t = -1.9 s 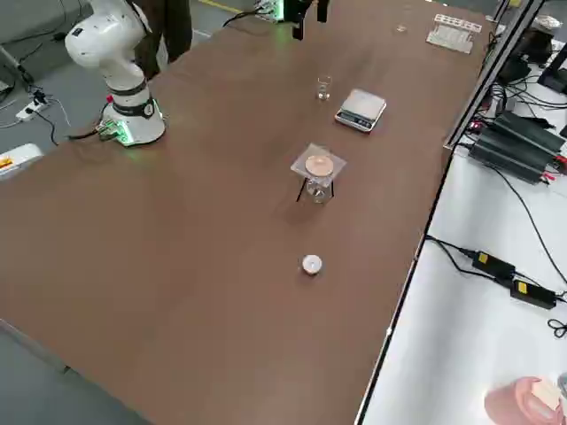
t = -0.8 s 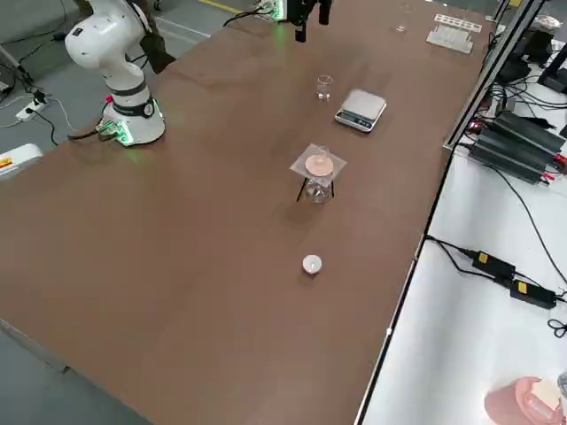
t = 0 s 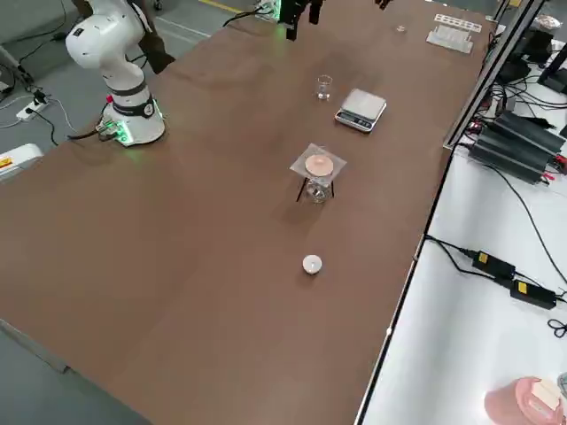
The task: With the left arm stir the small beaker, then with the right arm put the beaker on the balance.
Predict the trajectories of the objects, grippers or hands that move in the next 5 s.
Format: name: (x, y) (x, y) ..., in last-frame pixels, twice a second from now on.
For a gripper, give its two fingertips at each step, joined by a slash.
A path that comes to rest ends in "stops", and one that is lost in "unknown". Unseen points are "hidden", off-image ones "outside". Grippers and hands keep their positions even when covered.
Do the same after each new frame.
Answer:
glass stirring rod: (377, 20) (362, 40) (349, 57) (342, 65) (335, 73) (331, 76) stops
robot's left gripper: outside (366, 18)/(370, 24) (358, 32)/(361, 38) (348, 39)/(352, 44) (342, 52)/(346, 55) (340, 54)/(343, 57) stops
robot's right gripper: (293, 37)/(313, 22) (301, 36)/(320, 20) (301, 37)/(321, 21) (304, 39)/(325, 23) stops

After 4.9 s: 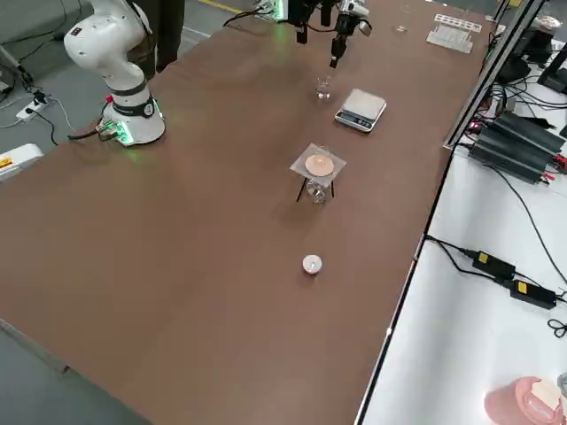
glass stirring rod: (330, 79) (330, 78) (331, 76) (332, 73) (335, 71) (337, 68) (340, 65) (344, 61) (344, 54) (345, 47) (337, 51)
robot's left gripper: (340, 59)/(341, 59) (341, 59)/(341, 59) (341, 55)/(341, 55) (342, 53)/(343, 53) (344, 52)/(344, 52) (346, 49)/(346, 50) (351, 44)/(351, 45) (355, 39)/(355, 40) (351, 38)/(351, 38) (354, 25)/(354, 25) (348, 22)/(348, 22)

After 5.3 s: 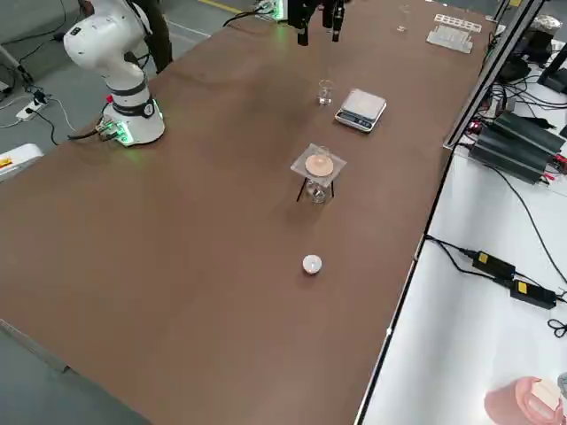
glass stirring rod: (333, 53) (327, 66) (328, 72) (330, 75) (329, 77) stops
robot's left gripper: (342, 31)/(342, 31) (336, 46)/(336, 46) (337, 52)/(337, 51) (340, 54)/(340, 53) (338, 55)/(338, 55) (340, 56)/(340, 55) (336, 57)/(336, 56) (337, 57)/(337, 56) stops

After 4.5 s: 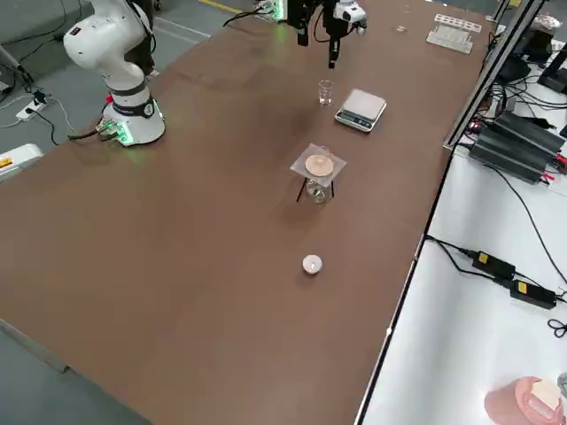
glass stirring rod: (330, 81) (329, 80) (328, 79) (328, 79) (327, 79) (326, 79) (327, 79) (329, 78) (331, 77) (333, 67) (333, 53)
robot's left gripper: (339, 59)/(339, 58) (341, 58)/(341, 57) (339, 58)/(339, 57) (337, 58)/(337, 57) (339, 58)/(339, 57) (338, 58)/(338, 57) (337, 58)/(336, 57) (338, 58)/(337, 57) (341, 56)/(340, 55) (342, 48)/(342, 47) (342, 32)/(341, 32)

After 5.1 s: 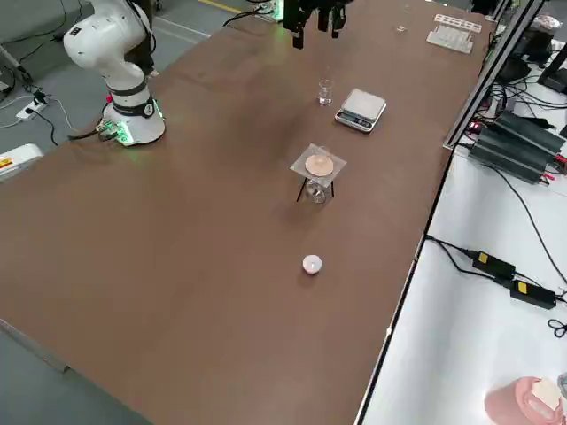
glass stirring rod: (333, 50) (332, 37) (330, 25) (329, 15) hidden hidden hidden hidden hidden hidden hidden
robot's left gripper: (342, 26)/(342, 25) (364, 0)/outside outside outside outside outside outside outside outside stops
robot's right gripper: (301, 45)/(323, 29) (298, 45)/(320, 30) (296, 45)/(317, 29) (300, 43)/(318, 26) (309, 46)/(313, 25) (322, 54)/(316, 31) (342, 57)/(327, 36) (367, 56)/(349, 37) (371, 63)/(350, 47) (363, 74)/(341, 60) (361, 69)/(338, 57)

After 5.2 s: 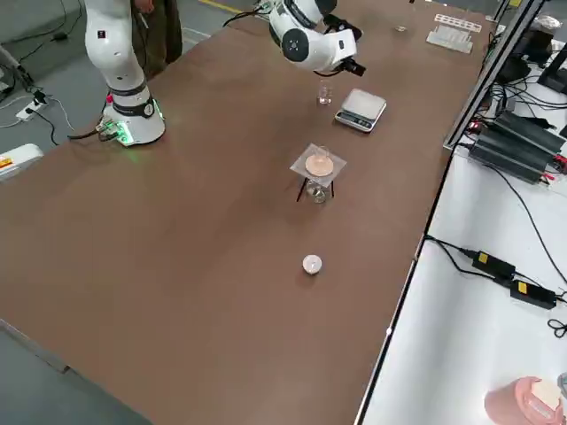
robot's right gripper: (359, 68)/(337, 56) (351, 69)/(330, 58) (341, 77)/(321, 66) (333, 86)/(313, 76) (330, 90)/(312, 78) (327, 99)/(309, 88) (325, 104)/(308, 92) (326, 99)/(309, 88) (329, 99)/(312, 88) stops

